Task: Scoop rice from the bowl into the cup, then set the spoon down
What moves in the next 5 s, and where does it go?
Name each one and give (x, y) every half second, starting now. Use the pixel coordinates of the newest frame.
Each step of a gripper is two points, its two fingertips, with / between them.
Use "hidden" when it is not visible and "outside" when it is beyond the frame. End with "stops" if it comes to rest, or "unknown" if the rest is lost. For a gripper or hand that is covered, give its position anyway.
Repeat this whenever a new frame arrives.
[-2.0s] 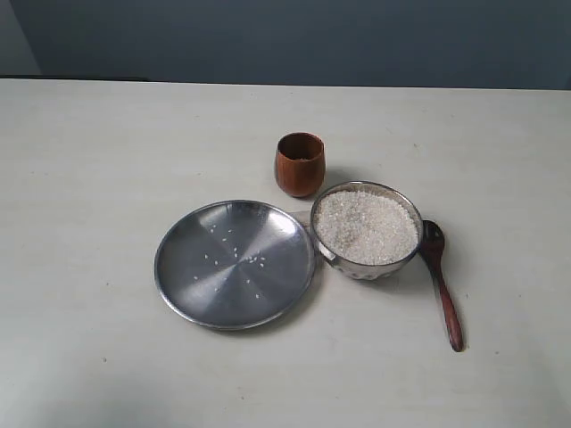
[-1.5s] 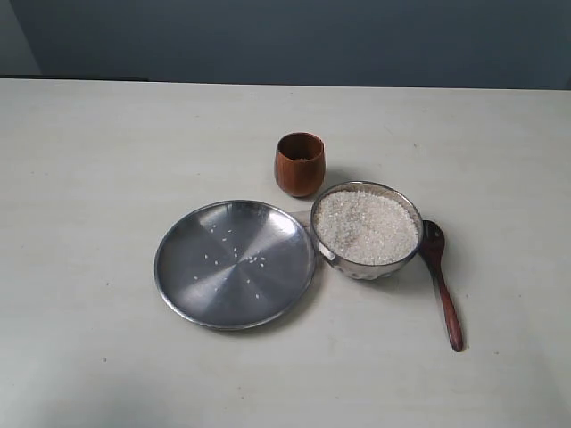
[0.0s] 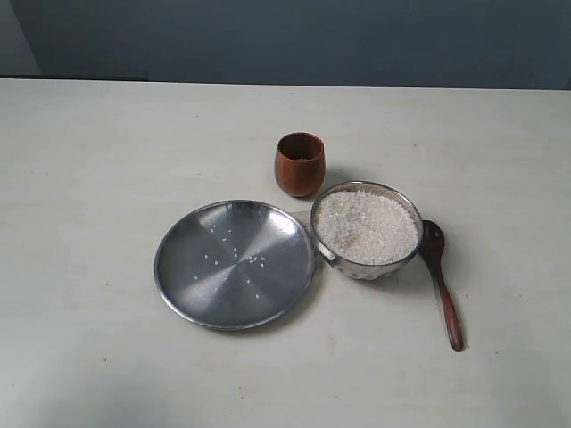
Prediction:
robot's left gripper: outside outside outside outside outside outside outside (84, 129)/(84, 129) (127, 173)/(127, 173) (117, 170)/(117, 170) (117, 170)/(117, 170)
robot's right gripper: outside outside outside outside (520, 192)/(521, 192) (477, 266)/(479, 266) (459, 282)/(484, 279) (454, 280)/(478, 278) (447, 287)/(471, 286) (424, 308)/(448, 305) (425, 313)/(448, 310)

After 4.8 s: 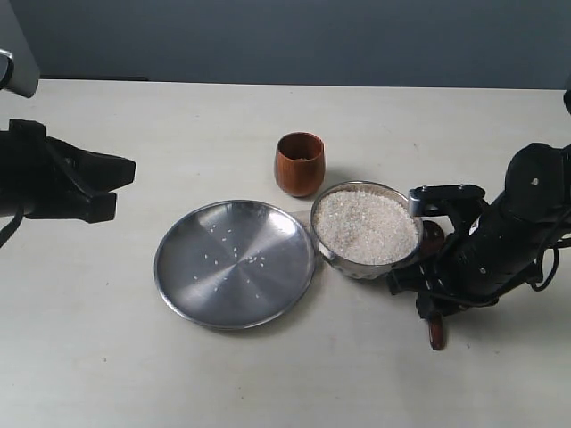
dark red wooden spoon: (434, 281) (458, 274) (468, 272) (469, 271) (469, 271) (469, 271) (469, 271) (469, 271) (474, 262) (482, 250) (520, 231)
robot's right gripper: (417, 310)/(441, 308) (480, 317)/(506, 310) (496, 316)/(519, 306) (505, 311)/(511, 309) (488, 237)/(489, 237) (540, 241)/(540, 241) (512, 285)/(529, 278) (502, 310)/(528, 298) (505, 306)/(511, 303) (509, 295)/(515, 292) (569, 263)/outside

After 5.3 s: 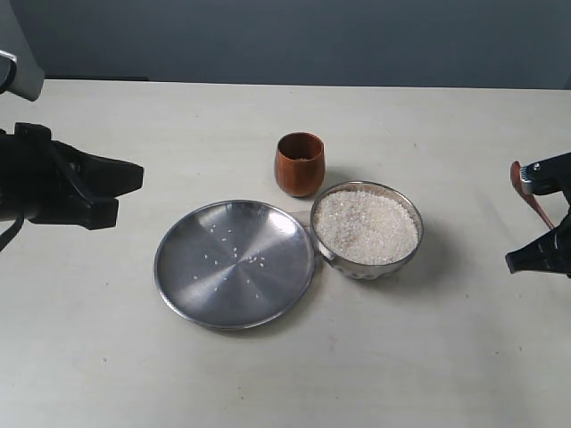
dark red wooden spoon: (547, 218) (492, 232) (509, 233) (495, 225) (485, 233) (481, 240) (481, 240) (481, 240) (480, 239) (483, 237) (482, 229)
robot's right gripper: (567, 262)/outside (522, 271)/(529, 268) (539, 272)/(546, 269) (529, 267)/(536, 264) (505, 269)/(531, 259) (510, 254)/(512, 253) (534, 267)/(534, 267) (518, 267)/(543, 256) (522, 281)/(543, 269) (518, 275)/(541, 262) (515, 271)/(526, 266)

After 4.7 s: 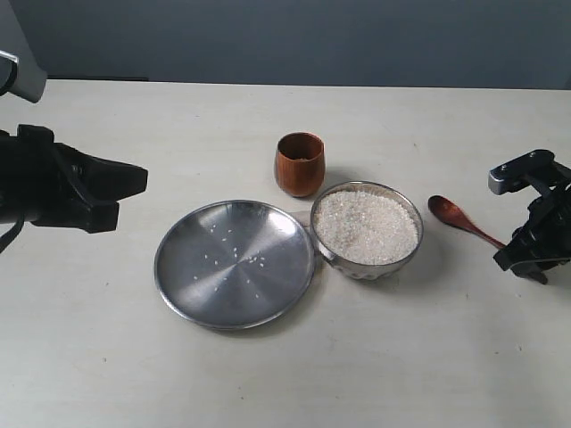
dark red wooden spoon: (484, 235) (482, 225) (518, 198) (507, 170) (468, 175) (441, 198) (426, 212) (424, 216) (424, 217) (424, 215) (422, 211)
robot's right gripper: (516, 273)/(533, 264) (514, 270)/(524, 265) outside (552, 195)/(558, 178) (508, 198)/(513, 182) (477, 217)/(479, 200) (467, 226)/(468, 210) (466, 230)/(467, 214) (464, 241)/(466, 225) (464, 237)/(466, 221) (465, 231)/(469, 214)

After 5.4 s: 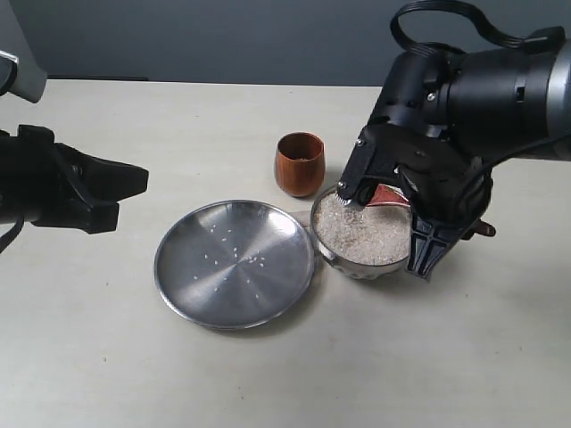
dark red wooden spoon: (419, 207) (407, 176) (374, 127) (366, 119) (368, 120) (350, 135) (351, 144) (348, 145) (345, 146) (341, 148) (337, 149)
robot's right gripper: (457, 235)/(464, 220) (443, 220)/(453, 208) (398, 156)/(408, 144) (393, 152)/(401, 140) (394, 150)/(401, 138) (380, 159)/(386, 146) (389, 162)/(394, 149) (381, 162)/(386, 149) (380, 157)/(385, 143) (371, 162)/(376, 148) (369, 163)/(374, 149)

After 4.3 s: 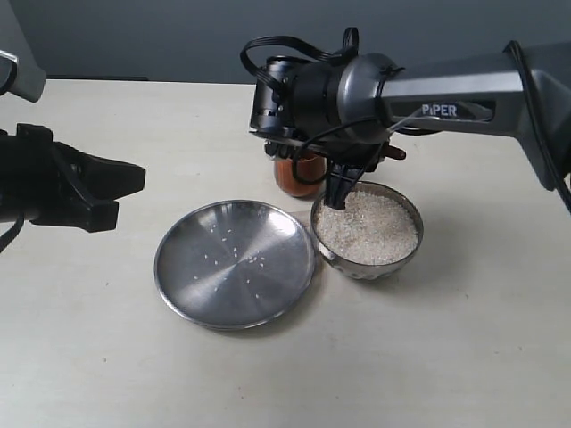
dark red wooden spoon: (343, 147) (339, 148) (335, 149) (337, 154) (347, 153) (348, 143) (339, 136) (334, 136) (333, 140) (334, 145) (344, 156)
robot's right gripper: (378, 161)/(382, 148) (369, 164)/(373, 151) (369, 162)/(374, 149) (367, 173)/(373, 160) (391, 166)/(397, 152) (397, 161)/(402, 147) (387, 167)/(391, 153) (370, 162)/(373, 148) (371, 168)/(374, 154) (388, 172)/(394, 158) (380, 191)/(387, 178)

